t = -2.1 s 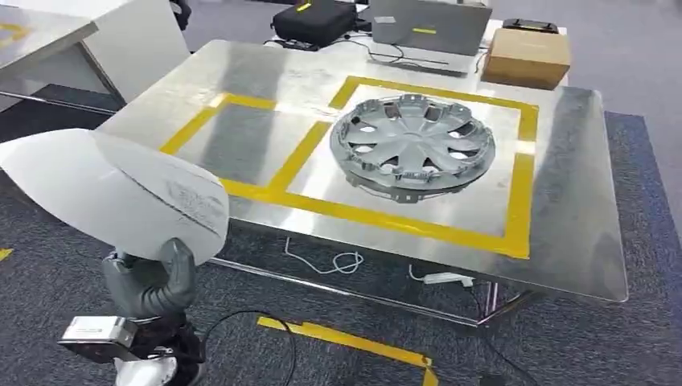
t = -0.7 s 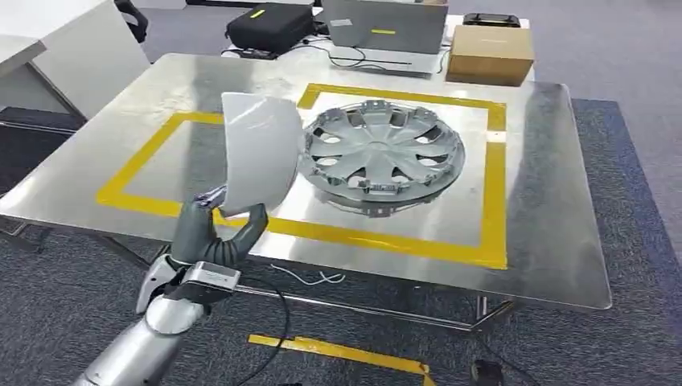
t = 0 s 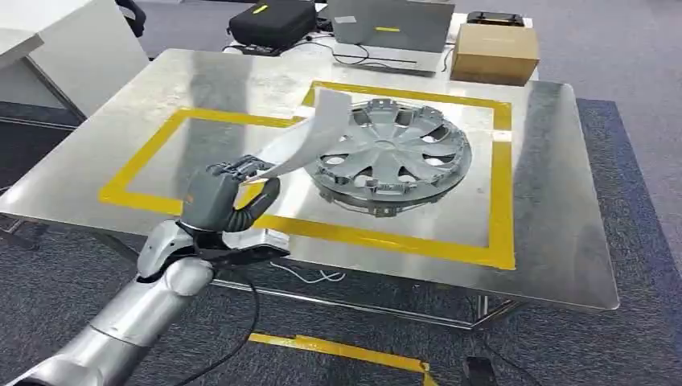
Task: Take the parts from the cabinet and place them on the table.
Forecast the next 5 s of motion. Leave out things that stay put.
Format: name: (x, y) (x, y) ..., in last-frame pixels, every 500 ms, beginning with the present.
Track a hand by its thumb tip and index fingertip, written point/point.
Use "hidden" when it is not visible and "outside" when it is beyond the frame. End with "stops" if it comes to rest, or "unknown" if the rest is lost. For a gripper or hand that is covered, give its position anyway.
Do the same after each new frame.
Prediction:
white curved plastic panel: (302, 140) (158, 128) (59, 139) (69, 149) (135, 151) (145, 184) (146, 197) (149, 195) (153, 181) (161, 162) (173, 138)
left robot hand: (274, 181)/(271, 165) (148, 155)/(157, 144) (45, 164)/(52, 155) (58, 176)/(66, 166) (123, 175)/(130, 159) (136, 185)/(134, 142) (156, 193)/(131, 137) (156, 201)/(132, 145) (155, 207)/(129, 153) (153, 215)/(125, 162) (149, 234)/(118, 176)

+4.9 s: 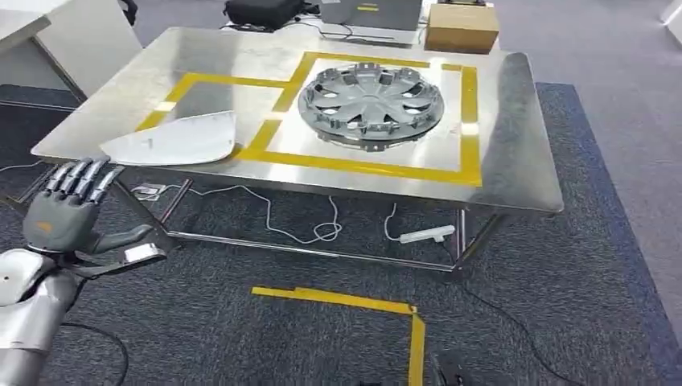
white curved plastic panel: (175, 141) (168, 125) (198, 103) (193, 97) (232, 88) (279, 80) (359, 78) (430, 79) (509, 91) (592, 111) (656, 134)
left robot hand: (151, 227)/(121, 168) (142, 262)/(107, 204) (110, 291)/(55, 256) outside outside outside outside outside outside outside outside

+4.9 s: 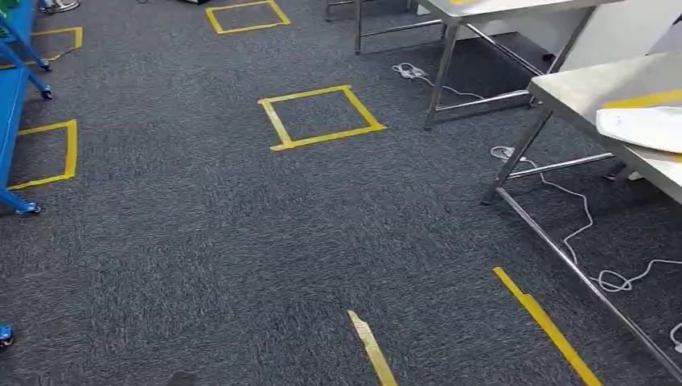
white curved plastic panel: (650, 128) (680, 156) hidden hidden hidden hidden hidden hidden hidden hidden hidden

